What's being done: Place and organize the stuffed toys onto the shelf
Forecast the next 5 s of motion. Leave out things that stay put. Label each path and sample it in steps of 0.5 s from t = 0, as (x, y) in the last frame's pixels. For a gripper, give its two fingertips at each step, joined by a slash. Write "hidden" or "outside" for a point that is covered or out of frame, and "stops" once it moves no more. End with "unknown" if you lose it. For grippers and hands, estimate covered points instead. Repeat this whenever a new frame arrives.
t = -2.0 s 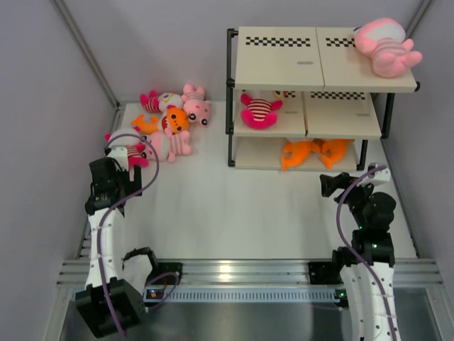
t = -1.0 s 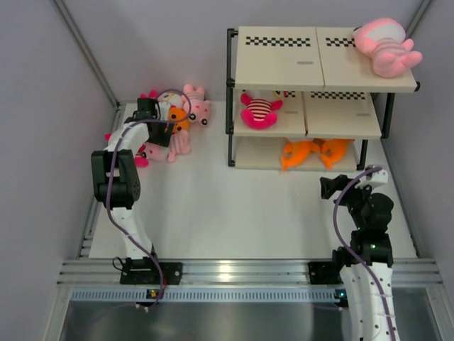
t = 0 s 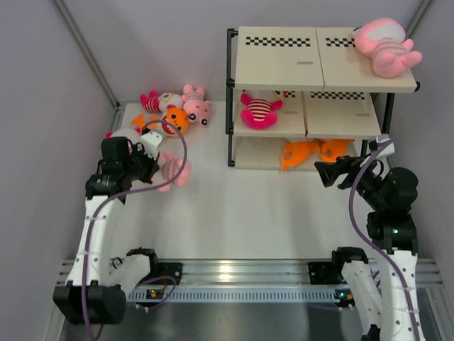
light pink striped plush: (164, 171) (167, 190) (167, 191) (167, 190) (172, 144) (250, 58) (302, 41) (305, 44) stops
robot's left gripper: (157, 167)/(158, 168) (162, 185)/(163, 186) (163, 186)/(163, 186) (163, 186)/(163, 186) (124, 153)/(153, 166) (114, 153)/(147, 164) (122, 158)/(152, 169) (124, 159)/(154, 170) (138, 165)/(163, 177) (172, 119)/(191, 128) (186, 108)/(202, 113)
robot's right gripper: (316, 161)/(336, 157) (227, 190)/(243, 170) (186, 192)/(200, 171) (182, 187)/(184, 184) (185, 152)/(186, 152) (267, 43)/(268, 43) (321, 51)/(322, 51) (329, 59)/(333, 60) (317, 62)/(342, 61) (330, 87)/(359, 79) (320, 110)/(348, 98)

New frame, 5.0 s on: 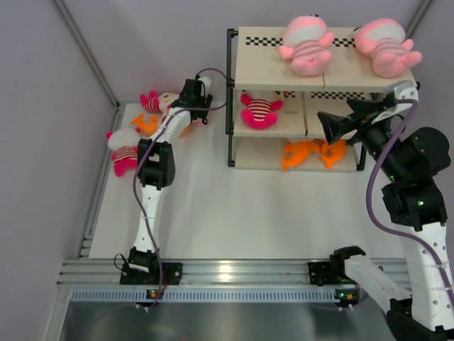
light pink striped plush: (196, 105) (198, 108) (190, 166) (188, 203) (184, 202) (187, 163) (234, 37) (252, 42) (260, 40) (261, 45) (261, 45)
robot's left gripper: (187, 108)/(202, 113) (193, 114)/(194, 115) (175, 174)/(176, 176) (167, 218)/(168, 220) (167, 221)/(168, 223) (134, 187)/(158, 211) (122, 175)/(151, 195) (122, 174)/(152, 194) (122, 173)/(151, 193) (120, 173)/(150, 193) (116, 174)/(147, 190)
robot's right gripper: (321, 110)/(348, 99) (314, 124)/(338, 107) (292, 160)/(303, 138) (201, 183)/(208, 164) (194, 193)/(195, 189) (190, 137)/(190, 136) (265, 49)/(266, 50) (266, 57)/(267, 58) (272, 59)/(275, 71) (290, 65)/(295, 89) (297, 64)/(326, 71)

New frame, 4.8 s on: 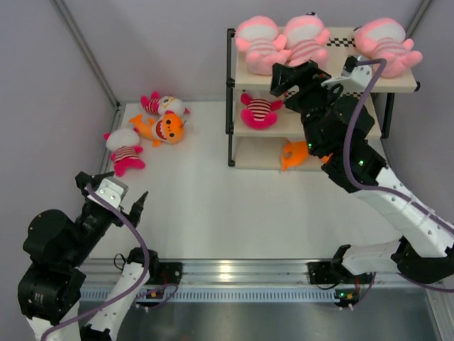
light pink striped plush: (305, 44) (304, 45) (313, 46) (324, 47) (328, 47) stops
orange shark plush: (160, 129) (160, 129) (160, 129) (160, 129) (160, 129) (160, 129) (162, 120) (157, 118) (151, 116) (153, 116) (161, 114)
robot's left gripper: (115, 172)/(146, 191) (121, 175)/(149, 189) (119, 175)/(148, 189) (119, 175)/(148, 189) (136, 167)/(160, 181) (152, 133)/(172, 141) (169, 125)/(170, 126) (162, 132)/(162, 132) (151, 130)/(151, 130) (155, 128)/(155, 128) (161, 125)/(161, 125)
robot's right gripper: (276, 64)/(300, 76) (328, 36)/(365, 40) (323, 55)/(326, 55) (345, 54)/(347, 55) (338, 53)/(368, 55) (354, 80)/(388, 74) (330, 111)/(360, 94) (313, 130)/(336, 107) (223, 137)/(237, 111) (166, 158)/(180, 139) (155, 136)/(171, 123)

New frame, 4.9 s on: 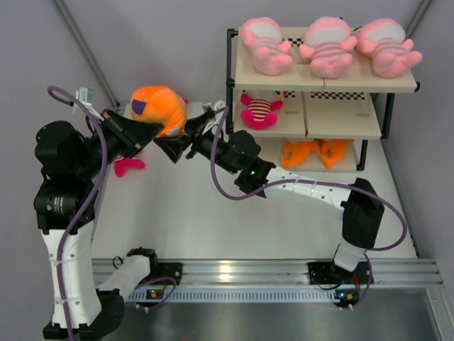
orange shark plush: (159, 112) (171, 128) (205, 193) (231, 195) (247, 194) (256, 190) (261, 174) (260, 155) (260, 149) stops
robot's left gripper: (161, 125)/(161, 125) (150, 130)/(162, 125) (128, 146)/(154, 146) (132, 159)/(157, 159) (127, 164)/(153, 164) (127, 164)/(153, 165) (126, 164)/(152, 164) (123, 160)/(150, 161) (120, 159)/(148, 160) stops
robot's right gripper: (154, 139)/(170, 124) (166, 140)/(167, 139) (218, 215)/(219, 214) (251, 225)/(253, 225) (258, 208)/(269, 206) (264, 208)/(267, 208) (271, 189)/(271, 189) (260, 162)/(261, 162) (258, 157)/(268, 161) (260, 163)/(273, 169) (255, 172)/(267, 177)

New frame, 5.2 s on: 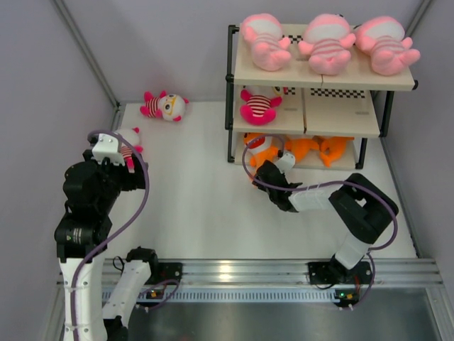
orange shark plush: (261, 148) (260, 147) (263, 142) (267, 140) (268, 141) stops
robot's left gripper: (118, 161)/(146, 163) (117, 161)/(146, 164) (116, 161)/(145, 163) (119, 160)/(147, 162) (137, 157)/(159, 159) (144, 128)/(163, 128) (151, 117)/(168, 119) (158, 110)/(158, 110) (150, 109)/(156, 109) (143, 107)/(155, 106) (148, 100)/(157, 99)
robot's right gripper: (256, 175)/(264, 178) (261, 172)/(262, 173) (253, 150)/(253, 151) (253, 150)/(261, 155) (256, 148)/(272, 155) (261, 147)/(278, 152) (268, 148)/(287, 147) (265, 154)/(285, 150) (266, 153)/(287, 149) (263, 154)/(283, 150) (262, 154)/(282, 150)

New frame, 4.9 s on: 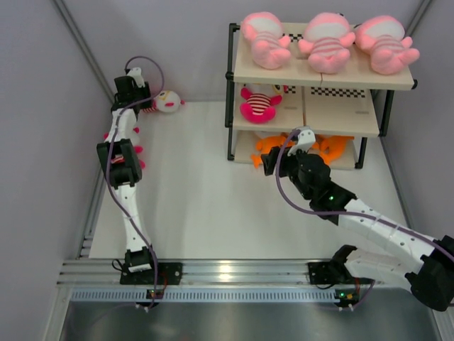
white and magenta plush with glasses: (159, 102) (158, 106) (157, 109) (168, 111) (176, 111) (178, 112) (172, 122) (157, 133) (153, 142) (157, 144) (177, 164)
robot's left gripper: (146, 101)/(153, 100) (151, 104)/(160, 103) (150, 111)/(157, 111) (150, 108)/(166, 109) (161, 105)/(181, 108) (168, 108)/(186, 111) (175, 122)/(175, 122) (152, 115)/(152, 115) (149, 136)/(149, 135) (151, 136)/(151, 135) (149, 146)/(162, 137)
robot's right gripper: (262, 154)/(282, 150) (264, 154)/(284, 150) (265, 153)/(285, 149) (266, 153)/(286, 149) (266, 153)/(286, 149) (266, 154)/(285, 149) (260, 156)/(279, 150) (193, 198)/(204, 173) (150, 191)/(157, 163) (139, 181)/(147, 161) (156, 168)/(156, 167)

